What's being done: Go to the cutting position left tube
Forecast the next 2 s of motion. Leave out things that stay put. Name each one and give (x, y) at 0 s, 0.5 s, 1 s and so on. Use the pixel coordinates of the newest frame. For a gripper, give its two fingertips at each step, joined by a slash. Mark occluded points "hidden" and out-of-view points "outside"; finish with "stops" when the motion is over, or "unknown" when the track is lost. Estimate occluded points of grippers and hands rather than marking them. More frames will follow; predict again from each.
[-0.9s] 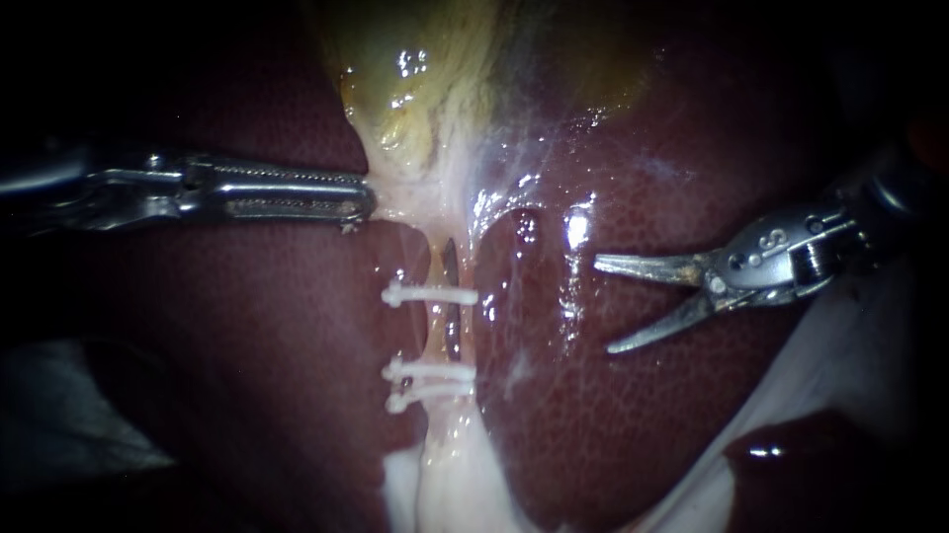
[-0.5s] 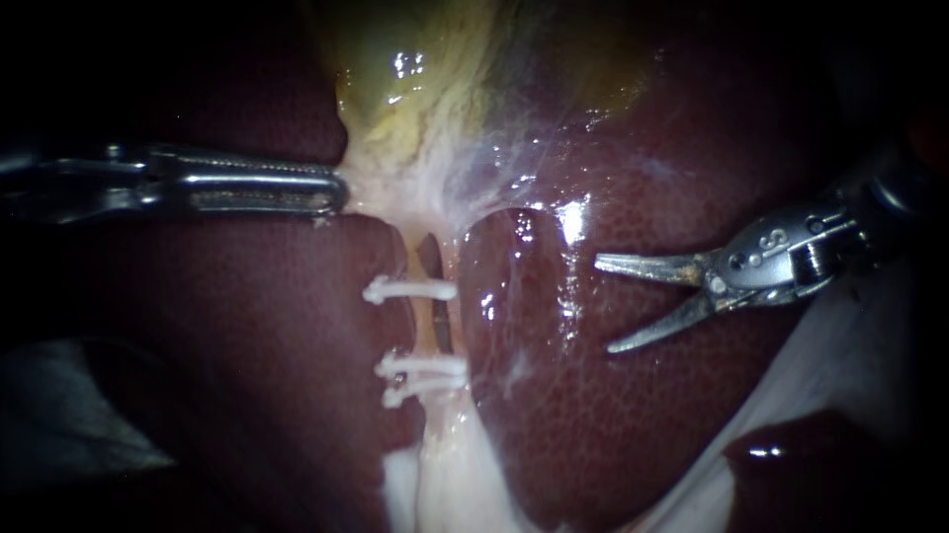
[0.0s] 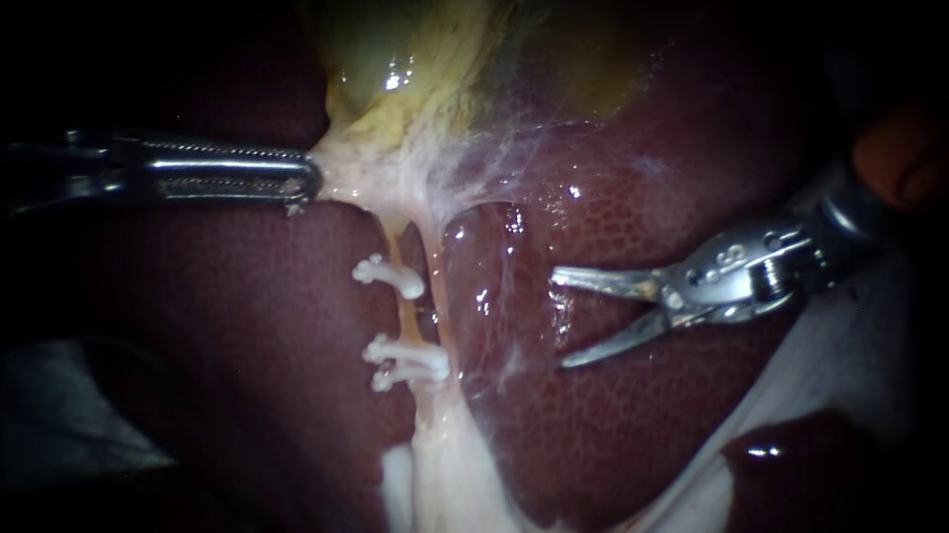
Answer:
right gripper: (552, 275)/(562, 364) (440, 315)/(442, 400) (423, 305)/(421, 385) (392, 309)/(395, 386) (361, 313)/(370, 386)

